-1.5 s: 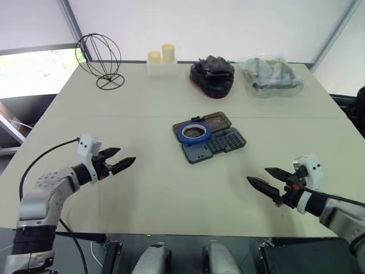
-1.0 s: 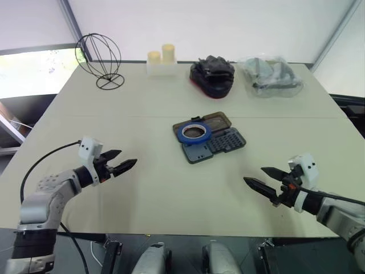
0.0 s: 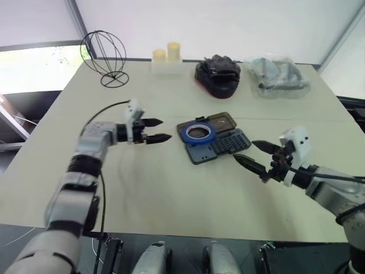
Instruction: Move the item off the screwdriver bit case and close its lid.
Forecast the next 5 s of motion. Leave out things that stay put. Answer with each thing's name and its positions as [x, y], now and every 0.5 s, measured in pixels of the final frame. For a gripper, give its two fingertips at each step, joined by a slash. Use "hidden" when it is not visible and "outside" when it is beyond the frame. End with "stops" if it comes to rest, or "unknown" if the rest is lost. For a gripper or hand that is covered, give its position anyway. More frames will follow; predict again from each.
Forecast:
blue tape roll: [194, 132] [195, 132] [195, 132] [196, 132] [190, 99] [120, 95] [108, 111] [96, 126] stops
left gripper: [172, 136]/[163, 122] [179, 138]/[173, 127] [186, 140]/[182, 132] [192, 140]/[190, 136] [182, 104]/[182, 100] [119, 100]/[117, 97] [123, 114]/[114, 103] [127, 127]/[111, 109] [172, 120]/[160, 103] [181, 129]/[171, 118] [178, 126]/[176, 122]
right gripper: [233, 155]/[252, 142] [233, 156]/[253, 145] [234, 157]/[254, 147] [234, 158]/[255, 150] [230, 156]/[252, 147] [219, 147]/[237, 133] [222, 152]/[239, 139] [224, 156]/[242, 145] [225, 148]/[244, 136] [227, 146]/[249, 138] [230, 147]/[254, 141]

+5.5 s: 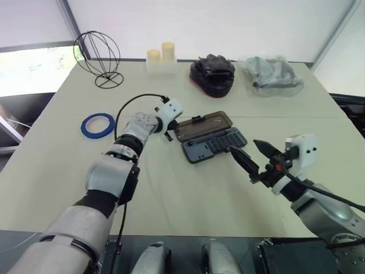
screwdriver bit case with tinted lid: [209, 137] [208, 137] [207, 138] [205, 140] [205, 142] [205, 142] [204, 145] [202, 152] [195, 166] [196, 172] [196, 172]
left gripper: [179, 126]/[177, 122] [178, 126]/[176, 123] [177, 126]/[176, 123] [179, 122]/[175, 117] [179, 128]/[174, 117] [180, 135]/[177, 123] [180, 135]/[179, 127] [179, 133]/[179, 130] [177, 143]/[178, 140] [179, 147]/[180, 144] [179, 148]/[181, 142]
right gripper: [229, 146]/[253, 140] [230, 146]/[254, 140] [231, 147]/[254, 140] [228, 150]/[251, 141] [228, 151]/[250, 142] [231, 159]/[253, 150] [236, 170]/[257, 159] [236, 171]/[257, 161] [232, 170]/[253, 160] [230, 168]/[251, 157] [229, 168]/[249, 157]

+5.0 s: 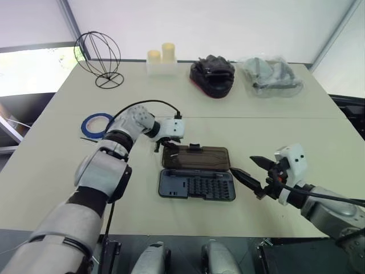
screwdriver bit case with tinted lid: [196, 172] [196, 172] [196, 172] [196, 173] [195, 173] [192, 173] [184, 172] [185, 172] [186, 173] [186, 173] [188, 169]
left gripper: [179, 148]/[181, 142] [187, 124]/[180, 113] [168, 171]/[167, 168] [170, 186]/[170, 184] [168, 200]/[168, 198] [169, 202]/[168, 199] [169, 190]/[168, 188] [169, 185]/[168, 183] [169, 180]/[168, 178] [165, 187]/[164, 184] [169, 188]/[168, 186]
right gripper: [229, 168]/[249, 157] [227, 169]/[247, 157] [230, 155]/[247, 141] [221, 154]/[235, 139] [213, 155]/[221, 144] [212, 152]/[215, 146] [210, 151]/[212, 148] [209, 151]/[211, 148] [209, 151]/[210, 148] [209, 149]/[210, 147] [209, 142]/[210, 139]

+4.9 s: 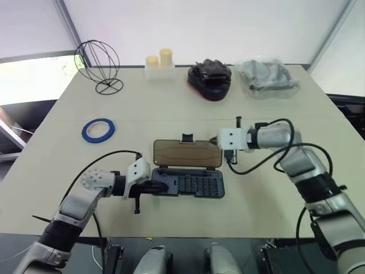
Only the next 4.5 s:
screwdriver bit case with tinted lid: [188, 170] [187, 169] [187, 169] [187, 169] [188, 168] [187, 176] [189, 180] [189, 180] [187, 179] [186, 179]
left gripper: [168, 188]/[168, 186] [172, 189]/[172, 187] [158, 149]/[157, 148] [160, 143]/[159, 141] [168, 141]/[167, 139] [164, 162]/[164, 159] [167, 135]/[166, 133] [179, 147]/[179, 145] [182, 158]/[182, 156] [184, 166]/[185, 163]
right gripper: [209, 142]/[210, 139] [209, 142]/[209, 139] [209, 141]/[210, 138] [210, 141]/[210, 138] [216, 126]/[223, 112] [228, 113]/[243, 94] [225, 139]/[238, 125] [203, 196]/[205, 192] [191, 196]/[192, 193] [184, 196]/[185, 194]

